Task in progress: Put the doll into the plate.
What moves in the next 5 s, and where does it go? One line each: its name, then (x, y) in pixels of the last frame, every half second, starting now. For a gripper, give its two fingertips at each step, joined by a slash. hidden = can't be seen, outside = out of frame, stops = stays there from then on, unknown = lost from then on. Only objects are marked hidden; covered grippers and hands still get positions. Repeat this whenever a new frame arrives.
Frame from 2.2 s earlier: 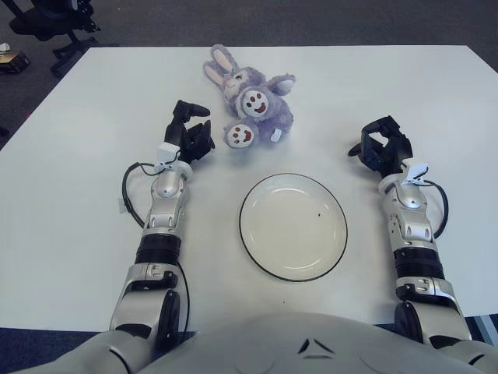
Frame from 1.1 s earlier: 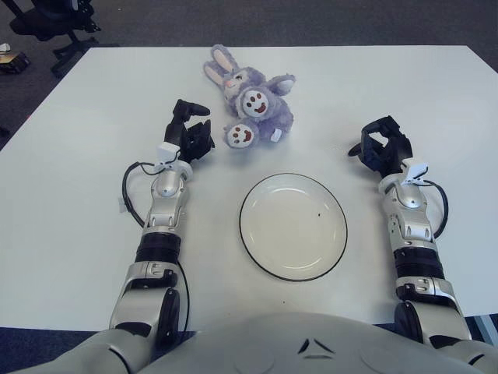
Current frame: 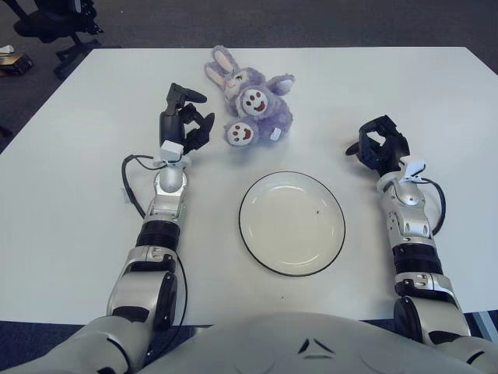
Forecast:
left gripper: (213, 114)/(206, 100) (212, 109)/(202, 93) (211, 105)/(198, 87) (210, 100)/(196, 78) (212, 92)/(199, 58) (213, 85)/(202, 39) (215, 96)/(218, 42) (218, 112)/(237, 50) (219, 118)/(248, 59) (219, 121)/(256, 69) (223, 122)/(260, 73)

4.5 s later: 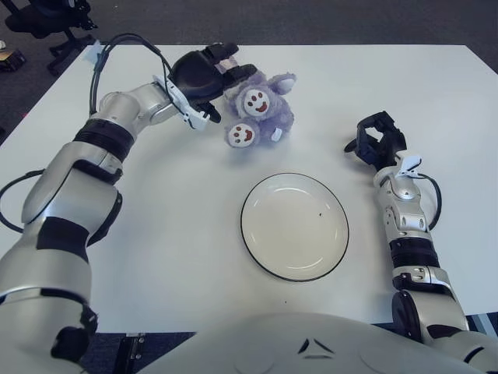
left gripper: (219, 121)/(256, 69) (223, 122)/(260, 73) (226, 124)/(264, 77) (228, 123)/(266, 80) (232, 122)/(269, 82) (236, 119)/(270, 74) (241, 118)/(270, 69) (245, 118)/(271, 66) (245, 117)/(268, 70) (243, 115)/(262, 80) (241, 111)/(257, 84)

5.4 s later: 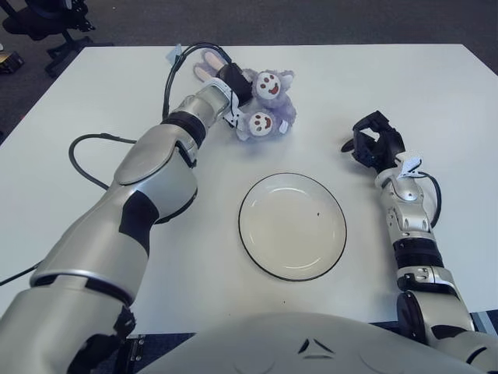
purple plush rabbit doll: (254, 97) (251, 97) (250, 99) (248, 100) (246, 100) (244, 99) (244, 99) (244, 99) (250, 100) (257, 97) (266, 100)
left gripper: (240, 110)/(254, 86) (236, 118)/(250, 91) (235, 121)/(252, 93) (233, 125)/(254, 94) (232, 124)/(252, 94) (230, 124)/(248, 90) (230, 125)/(246, 89) (230, 125)/(246, 89) (232, 127)/(249, 90) (233, 123)/(252, 85) (236, 129)/(255, 90)

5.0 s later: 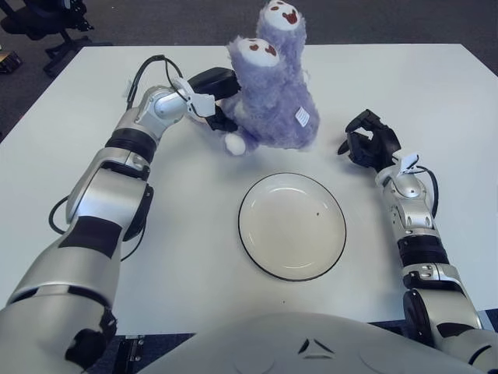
purple plush rabbit doll: (266, 100) (266, 117) (267, 134) (268, 153) (271, 173) (273, 194) (279, 205) (290, 202) (306, 212) (313, 216) (314, 216)
left gripper: (236, 129)/(255, 90) (233, 137)/(259, 101) (230, 145)/(264, 112) (229, 155)/(268, 125) (232, 168)/(274, 142) (234, 181)/(279, 158) (239, 190)/(285, 168) (247, 193)/(290, 168) (253, 194)/(295, 166) (255, 192)/(317, 155) (256, 192)/(323, 149)

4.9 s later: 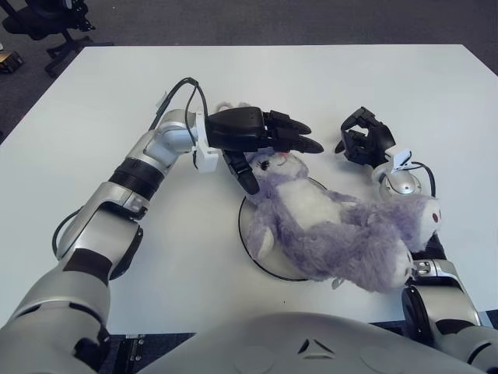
left gripper: (256, 192)/(323, 150) (255, 189)/(322, 149) (255, 175)/(319, 131) (245, 148)/(301, 95) (227, 118)/(274, 56) (210, 96)/(251, 34) (191, 75)/(217, 23) (182, 79)/(193, 42) (194, 123)/(204, 97) (215, 125)/(205, 101) (212, 137)/(208, 113)
right gripper: (335, 152)/(342, 128) (335, 152)/(342, 128) (335, 151)/(342, 127) (336, 151)/(342, 127) (336, 151)/(342, 127) (336, 151)/(341, 127) (335, 150)/(340, 126) (336, 151)/(341, 126) (337, 151)/(342, 127) (342, 151)/(348, 127) (349, 150)/(360, 126)

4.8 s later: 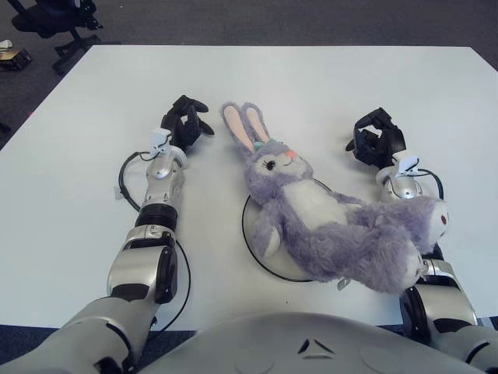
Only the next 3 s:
left gripper: (213, 134)/(208, 110) (211, 142)/(208, 118) (211, 145)/(207, 120) (212, 148)/(207, 123) stops
right gripper: (346, 150)/(356, 126) (354, 150)/(366, 126) (357, 151)/(369, 127) stops

